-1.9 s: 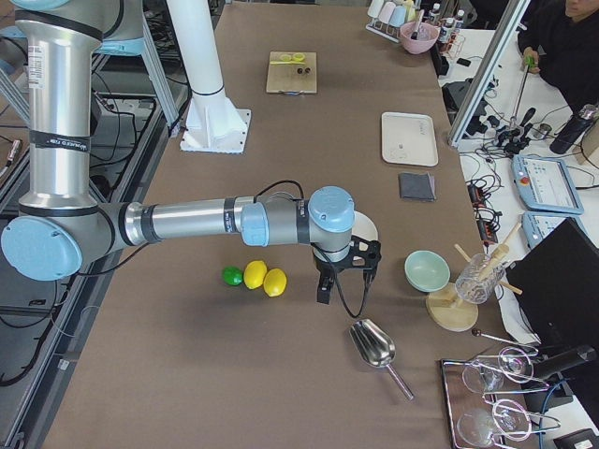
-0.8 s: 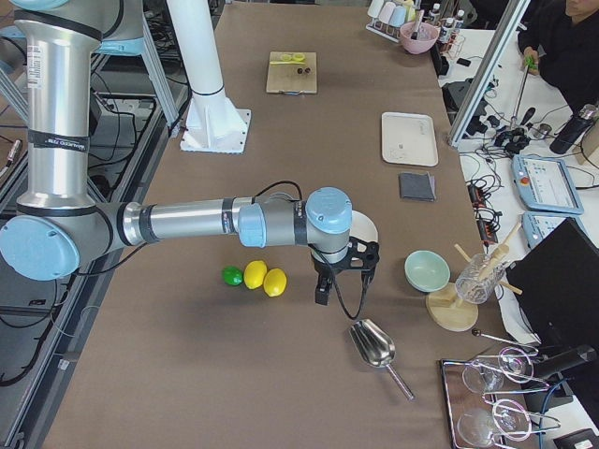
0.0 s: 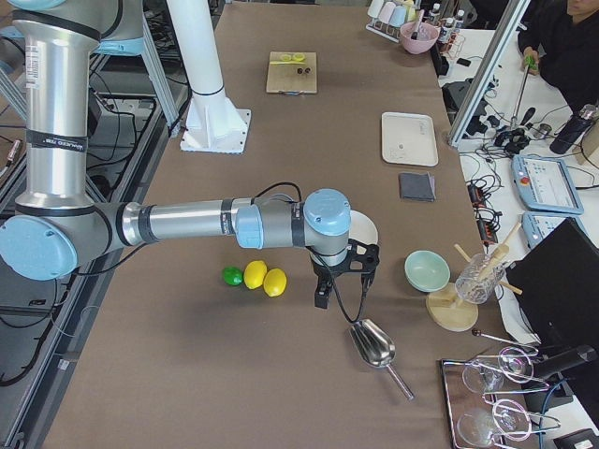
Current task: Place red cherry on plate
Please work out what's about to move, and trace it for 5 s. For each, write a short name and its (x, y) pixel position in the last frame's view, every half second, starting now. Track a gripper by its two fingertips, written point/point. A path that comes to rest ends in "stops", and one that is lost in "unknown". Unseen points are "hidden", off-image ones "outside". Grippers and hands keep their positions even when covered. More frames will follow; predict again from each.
round white plate: (349, 236) (349, 236) (349, 236) (349, 236) (349, 236) (349, 236) (349, 236) (349, 236) (349, 236) (350, 234) (356, 225)
robot's right gripper: (333, 270)/(325, 302) (335, 268)/(328, 301) (339, 265)/(331, 297) (342, 261)/(335, 294) (346, 257)/(340, 289) (351, 245)/(349, 275) (359, 243)/(360, 272) (360, 244)/(360, 269) (352, 253)/(354, 278) (351, 254)/(352, 268) (356, 248)/(356, 253)

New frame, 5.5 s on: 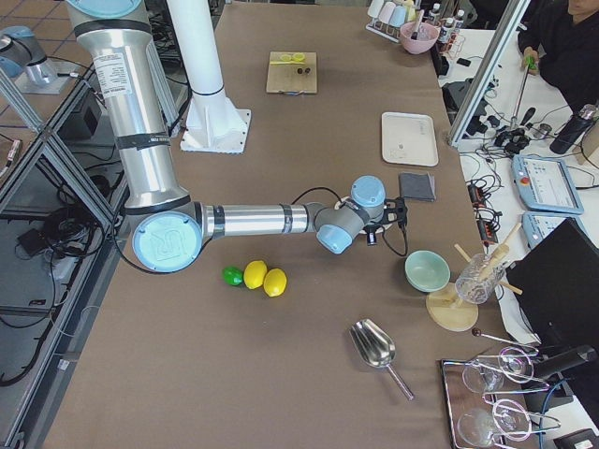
round white plate: (362, 215) (361, 175) (359, 137) (348, 133) (338, 128) stops
robot's left gripper: outside outside outside outside outside outside outside/(367, 3) (349, 24)/(353, 29) (323, 46)/(327, 53) (312, 57)/(316, 66) (310, 65)/(313, 72)
robot's right gripper: (369, 234)/(369, 236) (381, 203)/(381, 205) (370, 155)/(370, 157) (351, 134)/(351, 135) (338, 136)/(338, 137) (336, 140)/(335, 145) (346, 132)/(344, 151) (363, 131)/(361, 152) (374, 132)/(372, 155) stops

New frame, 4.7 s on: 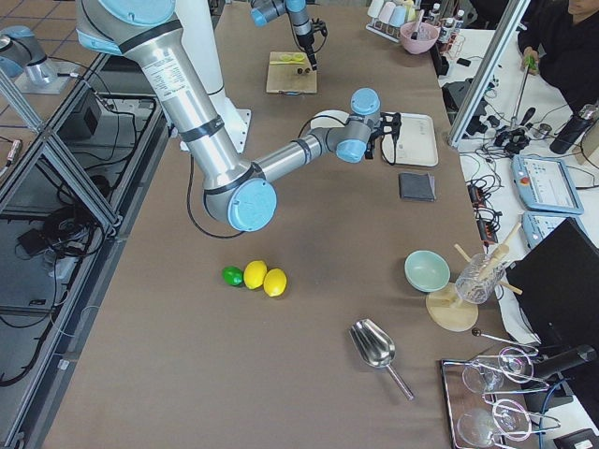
dark red cherry pair: (303, 70) (303, 70) (304, 70) (308, 68) (312, 67) (318, 68) (327, 79) (327, 100) (326, 121) (327, 127) (329, 128)
robot's left gripper: (311, 60)/(315, 69) (309, 66)/(311, 73) (306, 65)/(309, 73) (306, 69)/(307, 73) (308, 69)/(308, 69) (319, 62)/(319, 63) (334, 77)/(334, 77) (328, 107)/(328, 107) (325, 121)/(326, 122) (333, 115)/(335, 120) (351, 84)/(355, 94)

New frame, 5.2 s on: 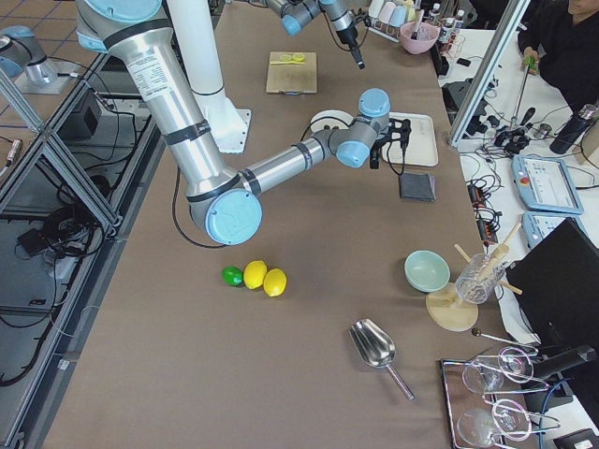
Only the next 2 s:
robot's left gripper: (360, 60)/(363, 70) (364, 37)/(368, 46) (361, 2)/(362, 13) outside outside
robot's right gripper: (378, 141)/(375, 164) (384, 174)/(384, 198) (382, 216)/(386, 241) (371, 254)/(376, 285) (360, 274)/(364, 307)

